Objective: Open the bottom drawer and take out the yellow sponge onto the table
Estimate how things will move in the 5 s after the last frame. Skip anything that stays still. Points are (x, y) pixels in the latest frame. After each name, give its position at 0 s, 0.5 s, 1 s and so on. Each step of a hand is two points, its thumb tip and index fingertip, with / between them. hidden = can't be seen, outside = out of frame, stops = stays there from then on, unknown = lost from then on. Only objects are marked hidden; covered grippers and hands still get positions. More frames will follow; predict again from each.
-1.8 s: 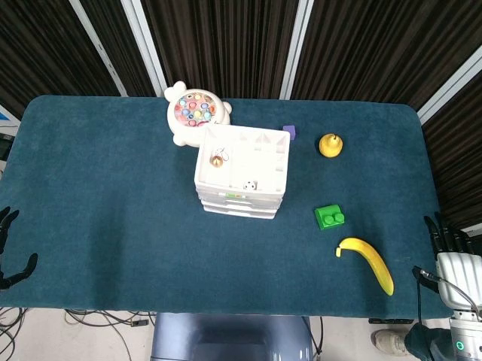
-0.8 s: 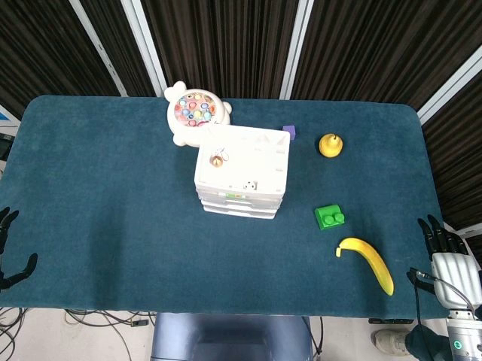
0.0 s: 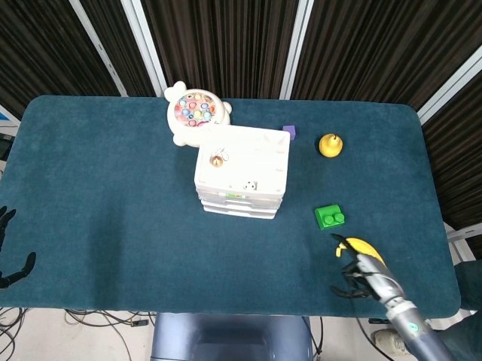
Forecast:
right robot hand: (331, 287)/(331, 235) (275, 278)/(273, 234) (254, 265)/(253, 224) (235, 252)/(237, 215) (231, 244)/(234, 208) (228, 241)/(231, 206) (225, 239)/(229, 205) (222, 239)/(227, 205) (220, 240)/(225, 205) (219, 242)/(222, 207) (217, 248)/(219, 213)

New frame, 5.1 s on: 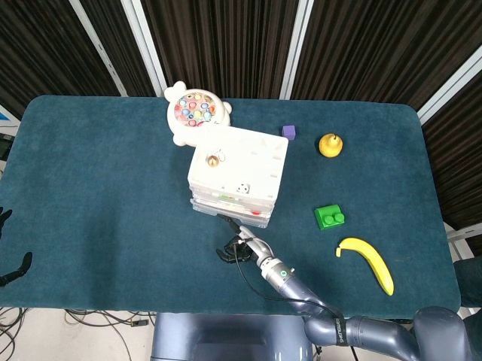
clear plastic drawer: (231, 211) (230, 215) (229, 218) (228, 220) (228, 221) stops
small yellow sponge: hidden (235, 205) (235, 209) (234, 212) (234, 214) (234, 214) (234, 214) (233, 214) (233, 214) (233, 214) (233, 219)
right robot hand: (217, 250)/(218, 215) (217, 256)/(215, 221) (217, 262)/(215, 226) (218, 269)/(214, 231) (220, 276)/(214, 237) (225, 276)/(220, 235) (231, 274)/(226, 232) (229, 270)/(224, 229) (227, 269)/(221, 228) (226, 268)/(220, 229) (226, 270)/(219, 235)

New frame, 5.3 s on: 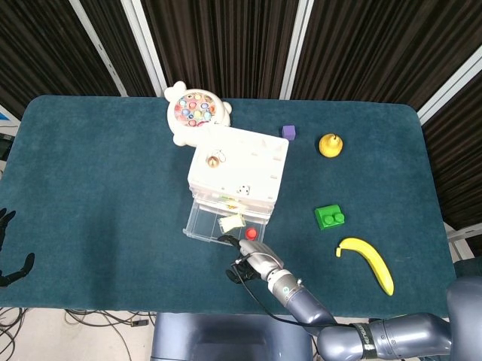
right robot hand: (227, 271)/(218, 239) (226, 275)/(218, 242) (227, 272)/(218, 240) (230, 265)/(219, 228) (232, 251)/(223, 221) (233, 242)/(225, 216) (231, 240)/(224, 214) (228, 242)/(220, 217) (224, 242)/(216, 218) (222, 240)/(213, 217) (221, 239)/(211, 217)

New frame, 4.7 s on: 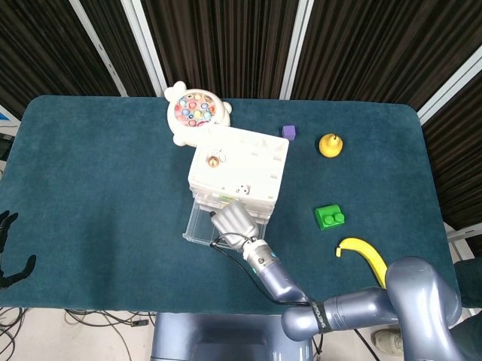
small yellow sponge: hidden hidden hidden hidden hidden hidden hidden hidden hidden (232, 228) (260, 232)
right robot hand: (222, 239)/(212, 217) (221, 239)/(210, 217) (222, 238)/(213, 219) (224, 237)/(218, 221) (224, 236)/(221, 222) (224, 235)/(222, 223) (224, 235)/(223, 223) (224, 235)/(223, 223) (223, 235)/(222, 222) (226, 233)/(225, 220) (258, 237)/(255, 223)

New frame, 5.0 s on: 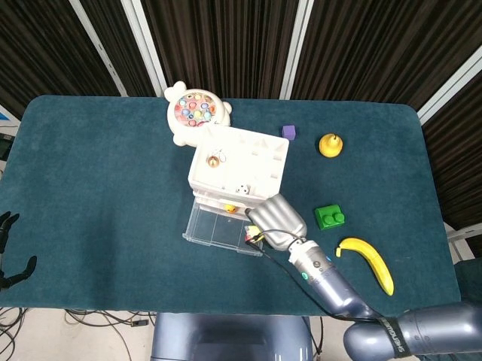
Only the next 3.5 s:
small yellow sponge: (257, 232) (303, 231) (324, 241) (319, 249) (307, 244) stops
right robot hand: (255, 237)/(252, 223) (301, 235)/(299, 222) (322, 245)/(321, 233) (318, 253)/(316, 240) (308, 250)/(305, 233) (321, 254)/(313, 217) (363, 254)/(361, 208) (401, 262)/(407, 214)

